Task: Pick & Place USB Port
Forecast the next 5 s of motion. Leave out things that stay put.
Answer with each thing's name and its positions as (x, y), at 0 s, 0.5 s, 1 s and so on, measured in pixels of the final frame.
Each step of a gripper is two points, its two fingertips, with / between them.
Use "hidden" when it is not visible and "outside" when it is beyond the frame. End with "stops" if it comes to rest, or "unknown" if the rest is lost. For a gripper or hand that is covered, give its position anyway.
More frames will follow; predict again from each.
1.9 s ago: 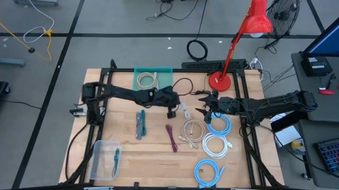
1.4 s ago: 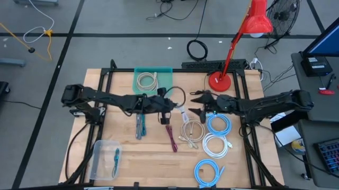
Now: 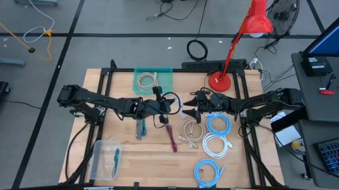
small white USB cable: (181, 108) (181, 105) (179, 103) (176, 107) (176, 107) (176, 107) (175, 107) (173, 105) (146, 100) hidden (115, 166)
robot's left gripper: (175, 99)/(175, 99) (175, 99)/(175, 99) (148, 91)/(149, 93) (159, 109)/(159, 112) (171, 103)/(171, 112) (179, 102)/(179, 113) (179, 106)/(179, 109) (176, 103)/(176, 104) (147, 103)/(147, 103) (125, 136)/(126, 136) (119, 161)/(119, 161)
robot's right gripper: (182, 111)/(183, 104) (182, 108)/(182, 107) (180, 106)/(180, 106) (177, 111)/(177, 111) (177, 111)/(177, 110) (177, 110)/(177, 109) (177, 110)/(177, 109) (177, 111)/(177, 106) (178, 118)/(179, 108) (180, 107)/(182, 98) (181, 99)/(184, 91)

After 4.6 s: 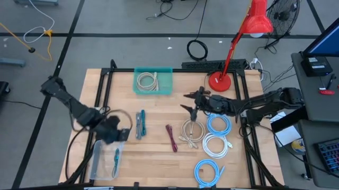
small white USB cable: hidden (115, 166) (111, 163) (111, 162) (112, 161) stops
robot's left gripper: (122, 142)/(122, 142) (118, 161)/(119, 161) (104, 159)/(104, 159) (105, 158)/(106, 158) (106, 161)/(106, 161) (105, 160)/(107, 161) (104, 162)/(110, 163) (129, 146)/(132, 148) (142, 112)/(145, 116) (152, 110)/(153, 114) (158, 117)/(158, 121)
robot's right gripper: (180, 104)/(183, 95) (181, 100)/(184, 92) (181, 105)/(184, 97) (184, 114)/(186, 107) (185, 125)/(185, 116) (185, 125)/(185, 116) (185, 125)/(185, 116) (185, 128)/(185, 119) (186, 128)/(187, 119) (185, 116)/(188, 108) (186, 115)/(189, 108)

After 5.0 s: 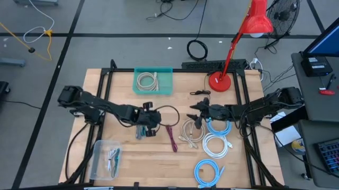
coiled beige cable: (192, 132) (192, 132) (192, 131) (193, 130) (186, 120) (176, 118) (184, 147) (186, 150) (185, 147) (183, 144) (182, 144)
robot's left gripper: (158, 117)/(158, 121) (152, 113)/(152, 117) (151, 111)/(152, 115) (150, 115)/(150, 119) (146, 110)/(148, 114) (135, 98)/(138, 102) (150, 121)/(149, 126) (168, 136)/(167, 141) (170, 128)/(169, 140) (167, 131)/(165, 145) (172, 121)/(171, 135)
robot's right gripper: (186, 115)/(189, 108) (187, 132)/(188, 124) (187, 138)/(190, 130) (188, 140)/(190, 134) (180, 130)/(180, 128) (175, 130)/(175, 128) (198, 158)/(197, 157) (203, 161)/(201, 160) (198, 156)/(196, 156) (195, 153)/(194, 152) (194, 154)/(193, 153)

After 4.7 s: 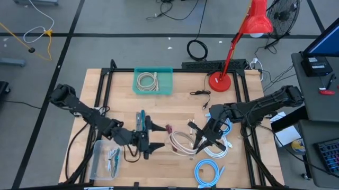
coiled beige cable: (183, 144) (181, 144) (179, 142) (180, 141) (175, 131) (161, 109) (162, 98) (173, 94) (178, 102) (177, 115) (176, 114)
robot's left gripper: (168, 129)/(167, 143) (174, 122)/(173, 136) (174, 132)/(172, 139) (173, 135)/(173, 136) (168, 123)/(169, 124) (150, 105)/(150, 106) (156, 94)/(156, 95) (153, 82)/(154, 83) (172, 99)/(171, 99) (167, 121)/(167, 121) (169, 114)/(169, 114)
robot's right gripper: (195, 154)/(193, 153) (194, 154)/(192, 153) (192, 152)/(191, 151) (191, 151)/(190, 150) (182, 142)/(178, 131) (177, 127)/(176, 116) (184, 104)/(182, 99) (186, 106)/(184, 101) (187, 102)/(184, 98) (191, 105)/(187, 101) (191, 118)/(186, 113)

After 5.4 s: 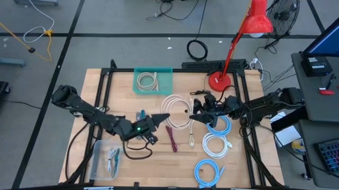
coiled beige cable: (176, 112) (178, 109) (175, 105) (182, 95) (182, 96) (181, 97) (181, 98) (181, 101) (181, 103) stops
robot's left gripper: (170, 114)/(169, 114) (161, 101)/(163, 105) (138, 78)/(146, 82) (133, 65)/(140, 68) (158, 98)/(162, 104) (156, 70)/(158, 72) (164, 97)/(163, 100) (168, 90)/(167, 98) (169, 97)/(168, 105) (169, 95)/(167, 103) (165, 97)/(161, 106)
robot's right gripper: (189, 116)/(185, 111) (187, 113)/(186, 112) (185, 109)/(184, 108) (190, 101)/(190, 99) (190, 101)/(190, 100) (190, 101)/(190, 99) (190, 103)/(190, 102) (190, 108)/(190, 106) stops

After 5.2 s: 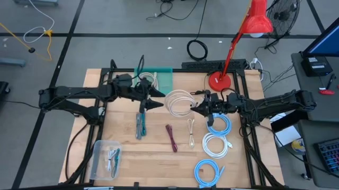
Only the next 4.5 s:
coiled beige cable: (180, 103) (180, 101) (181, 99) (180, 101) (175, 94) (164, 78) (155, 74) (158, 79) stops
robot's left gripper: (165, 96)/(164, 105) (169, 98)/(167, 107) (174, 96)/(175, 105) (175, 102)/(175, 103) (171, 97)/(171, 97) (156, 75)/(157, 75) (150, 75)/(150, 75) (153, 79)/(153, 79) stops
robot's right gripper: (190, 107)/(190, 106) (190, 106)/(190, 104) (190, 104)/(190, 102) (190, 104)/(190, 103) (191, 112)/(191, 105) (191, 117)/(191, 107) stops

